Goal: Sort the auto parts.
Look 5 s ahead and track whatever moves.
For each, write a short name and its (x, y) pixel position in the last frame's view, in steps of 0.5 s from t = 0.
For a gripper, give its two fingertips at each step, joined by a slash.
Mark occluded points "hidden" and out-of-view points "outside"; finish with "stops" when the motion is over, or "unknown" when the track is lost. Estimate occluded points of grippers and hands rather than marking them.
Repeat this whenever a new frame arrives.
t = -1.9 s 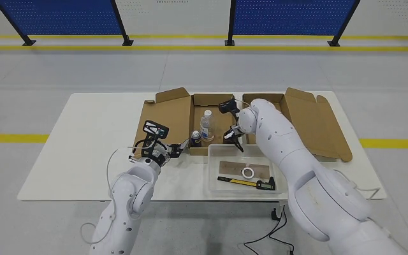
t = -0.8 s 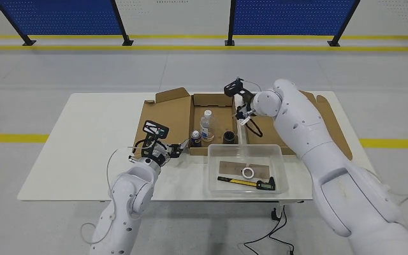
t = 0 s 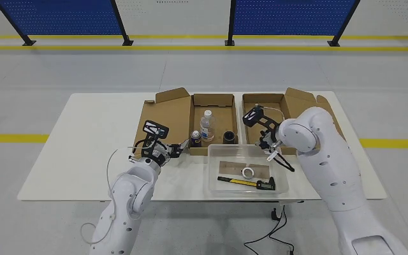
white tape roll: (248, 173) (248, 173) (248, 173) (248, 173) (248, 173) (248, 173) (247, 170) (247, 166) (248, 162) (249, 158) (254, 139)
robot's right gripper: (255, 145)/(265, 136) (254, 163)/(264, 154) (252, 170)/(261, 161) (249, 173)/(256, 167) (247, 170)/(255, 163) (247, 171)/(253, 165) (251, 169)/(251, 168) (248, 160)/(249, 160) (247, 155)/(248, 155) (248, 157)/(248, 156) (255, 142)/(256, 142)

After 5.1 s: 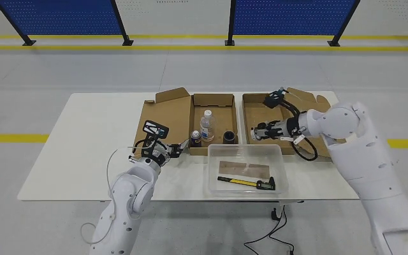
white tape roll: (256, 134) (270, 108) (280, 122) (280, 130) (281, 138) (281, 143) (281, 144) (281, 144) (281, 144) hidden hidden
robot's right gripper: (256, 133)/(257, 132) (274, 105)/(275, 105) (285, 120)/(285, 120) (285, 131)/(286, 131) (285, 138)/(285, 137) (280, 141)/(287, 138) (273, 122)/(279, 119) (267, 128)/(269, 125) (259, 139)/(262, 131) (264, 149)/(265, 146) (264, 149)/(265, 146)

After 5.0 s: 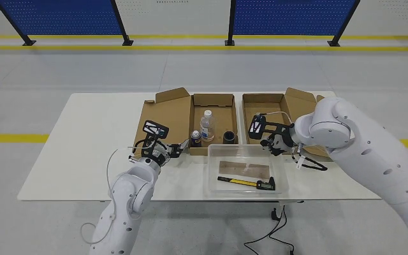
black and yellow caliper: (249, 183) (249, 183) (249, 183) (249, 183) (249, 183) (249, 184) (249, 184) (249, 185) (248, 186) (245, 175) (242, 164)
robot's right gripper: (264, 149)/(265, 146) (264, 149)/(265, 146) (262, 163)/(270, 140) (263, 177)/(268, 160) (259, 184)/(264, 166) (261, 187)/(266, 170) (262, 192)/(266, 176) (262, 193)/(265, 179) (261, 195)/(263, 183) (259, 187)/(261, 178) (253, 175)/(256, 165)

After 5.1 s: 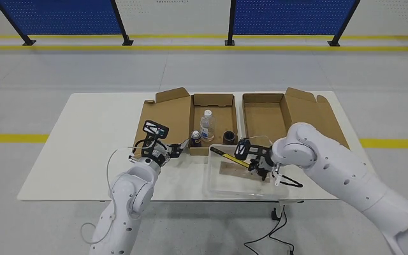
black and yellow caliper: (241, 162) (240, 151) (244, 145) (251, 136) (259, 127) (273, 115) (272, 117) (271, 120) (270, 122) (264, 128) (262, 131)
robot's right gripper: (252, 172)/(255, 163) (247, 164)/(251, 156) (251, 160)/(255, 153) (257, 151)/(264, 144) (265, 143)/(273, 137) (274, 129)/(282, 126) (270, 130)/(278, 129) (265, 132)/(273, 133) (266, 133)/(274, 135) (264, 133)/(275, 136) (261, 118)/(274, 120)

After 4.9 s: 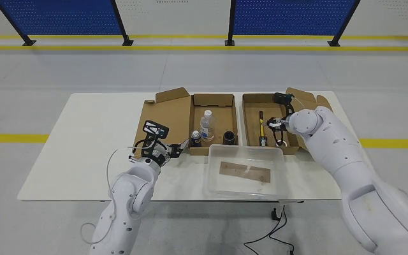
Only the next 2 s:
robot's right gripper: (261, 123)/(274, 125) (261, 105)/(279, 108) (271, 104)/(298, 107) (285, 128)/(315, 131) (284, 157)/(315, 160)

